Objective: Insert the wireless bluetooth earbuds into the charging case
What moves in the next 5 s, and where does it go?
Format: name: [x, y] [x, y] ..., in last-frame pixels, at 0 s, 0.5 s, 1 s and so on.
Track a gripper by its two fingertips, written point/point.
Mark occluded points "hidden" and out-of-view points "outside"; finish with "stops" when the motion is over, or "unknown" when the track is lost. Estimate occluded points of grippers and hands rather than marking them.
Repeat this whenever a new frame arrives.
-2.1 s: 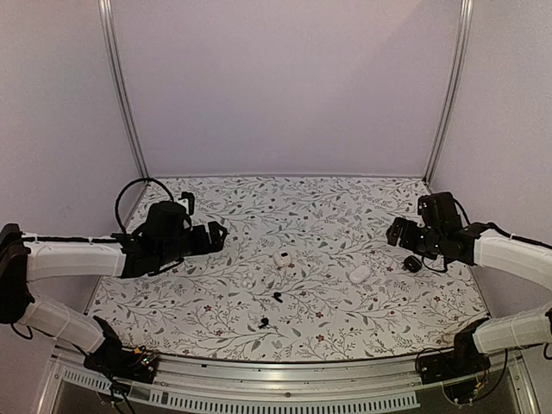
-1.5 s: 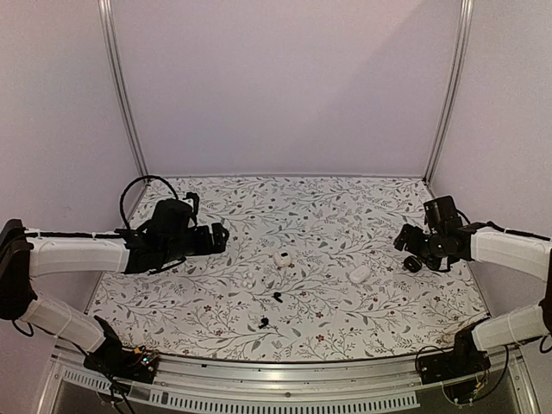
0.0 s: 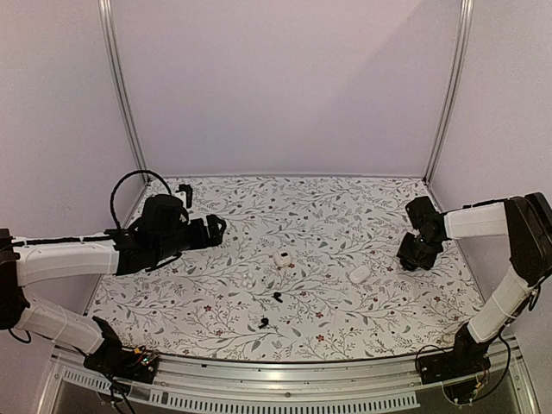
black charging case: [411, 263] [406, 264] [401, 264] [397, 264] [392, 264] [390, 264] [382, 266] [339, 237] hidden hidden hidden
robot's left gripper: [194, 229]/[225, 225] [195, 229]/[226, 226] [198, 229]/[228, 226] [203, 228]/[233, 227] [209, 229]/[238, 230] [214, 229]/[242, 231] [216, 229]/[242, 231] [224, 227]/[244, 229] [249, 237]/[258, 239] [269, 267]/[273, 271] [280, 288]/[280, 293]
robot's right gripper: [402, 255]/[419, 263] [389, 253]/[409, 258] [389, 252]/[412, 256] [386, 261]/[404, 262] [382, 262]/[398, 262] [381, 263]/[398, 262] [377, 265]/[392, 263] [335, 236]/[349, 228] [288, 266]/[298, 248] [283, 287]/[289, 266] [283, 301]/[286, 279]

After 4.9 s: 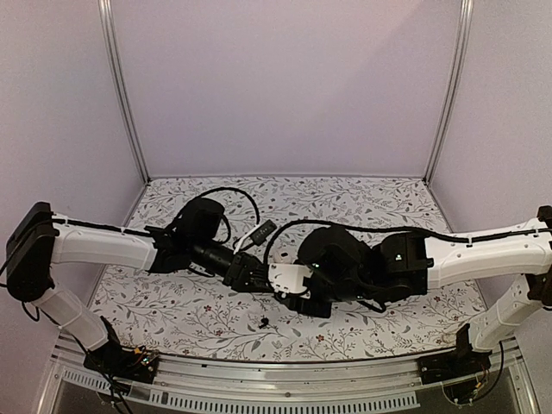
black charging case: hidden hidden hidden hidden [278, 251] [264, 242] [270, 246] [279, 253] [281, 249] stops
robot's left gripper: [279, 286]/[279, 290] [285, 289]/[285, 293] [287, 292]/[288, 294] [286, 288]/[287, 289] [272, 247]/[272, 251] [257, 239]/[256, 245] [264, 244]/[262, 252] [276, 251]/[275, 259] [278, 245]/[277, 253] stops
robot's right gripper: [283, 301]/[286, 278] [283, 304]/[286, 282] [284, 302]/[287, 281] [289, 311]/[298, 267] [300, 247]/[329, 208] [301, 263]/[312, 227] [290, 275]/[293, 248] [283, 265]/[285, 244] [282, 261]/[283, 244] stops

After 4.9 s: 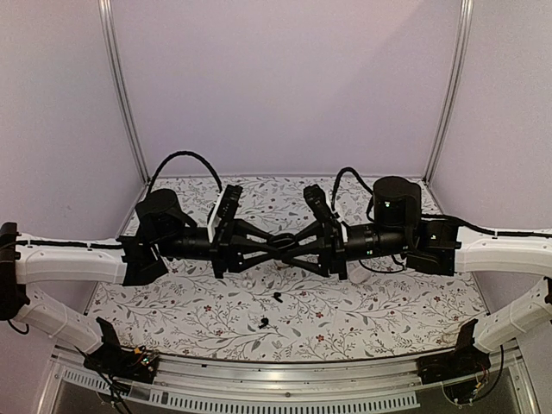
black charging case: [282, 246] [283, 246] [285, 252] [286, 254] [289, 254] [293, 256] [311, 253] [329, 249] [336, 252] [341, 255] [342, 256]
robot's left gripper: [279, 243]/[278, 251] [279, 241]/[278, 254] [277, 233]/[277, 252] [284, 236]/[285, 255] [282, 232]/[285, 248] [274, 223]/[278, 236] [237, 207]/[249, 225] [227, 233]/[247, 242] [244, 285]/[264, 299] [264, 290]/[274, 295] [270, 289]/[279, 294]
robot's right gripper: [282, 259]/[283, 247] [282, 257]/[283, 248] [285, 262]/[286, 252] [286, 264]/[287, 255] [290, 268]/[290, 259] [294, 273]/[295, 264] [312, 264]/[313, 256] [328, 261]/[330, 254] [335, 265]/[337, 258] [342, 268]/[344, 261] [342, 268]/[344, 261]

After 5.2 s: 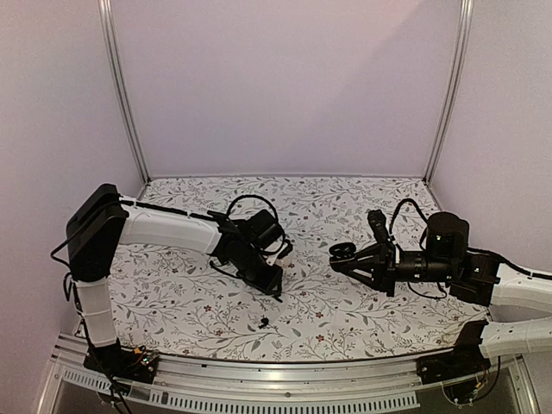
black charging case: [342, 256] [339, 258] [336, 260] [333, 261] [323, 262] [313, 263] [303, 267] [299, 273] stops
black earbud: [278, 297] [275, 288] [271, 279] [268, 270] [269, 263] [269, 256] [273, 257] hidden hidden hidden hidden
robot's left gripper: [271, 289]/[280, 293] [273, 294]/[280, 297] [274, 293]/[279, 296] [266, 267]/[269, 270] [253, 236]/[257, 240] [261, 238]/[265, 243] [266, 247]/[269, 252] [277, 256]/[280, 261] [284, 268]/[286, 273] [286, 270]/[288, 275] [292, 277]/[294, 282]
robot's right gripper: [342, 268]/[344, 261] [342, 269]/[344, 262] [341, 270]/[344, 263] [334, 273]/[336, 266] [329, 272]/[331, 263] [315, 288]/[317, 277] [302, 280]/[304, 271] [300, 288]/[301, 279] stops

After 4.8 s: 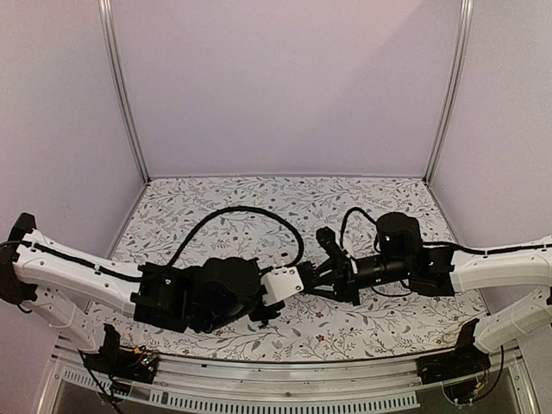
black charging case: [302, 275] [303, 271] [307, 266] [335, 234] [349, 238] [349, 241] [350, 245] [352, 248] stops
robot's left gripper: [289, 274]/[291, 278] [292, 270]/[297, 285] [275, 245]/[290, 276] [228, 208]/[247, 223] [234, 280]/[248, 288] [246, 318]/[258, 327] [257, 317]/[267, 328] [260, 318]/[266, 324] [245, 327]/[249, 333] [237, 328]/[245, 339] [240, 329]/[246, 337]
robot's right gripper: [303, 287]/[304, 279] [306, 284]/[306, 276] [307, 278]/[308, 271] [335, 246]/[336, 239] [350, 248]/[352, 242] [349, 252]/[351, 246] [349, 255]/[351, 249] [351, 259]/[353, 252] stops

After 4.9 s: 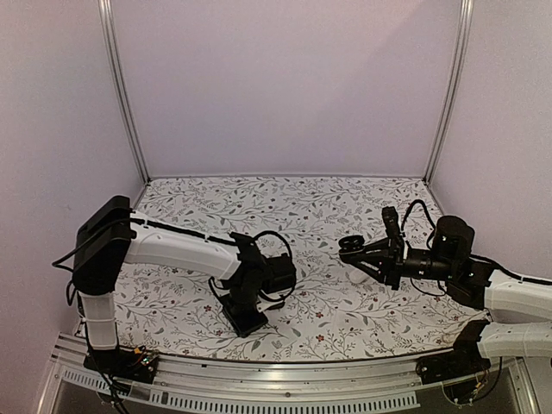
black charging case: [352, 248] [351, 249] [350, 249] [341, 239] [333, 230] [328, 228] [331, 227] [335, 229] [334, 226] stops
robot's left gripper: [239, 329]/[245, 338] [242, 330]/[245, 335] [258, 302]/[262, 306] [264, 218]/[268, 221] [296, 207]/[300, 211] [316, 213]/[320, 218] [324, 212]/[328, 217] [327, 217]/[331, 222] [334, 220]/[338, 226] stops
robot's right gripper: [351, 259]/[353, 253] [351, 260]/[353, 253] [351, 260]/[353, 254] [343, 248]/[344, 242] [331, 242]/[333, 232] [324, 240]/[327, 230] [324, 236]/[328, 225] [329, 242]/[334, 230] [327, 236]/[332, 225] stops

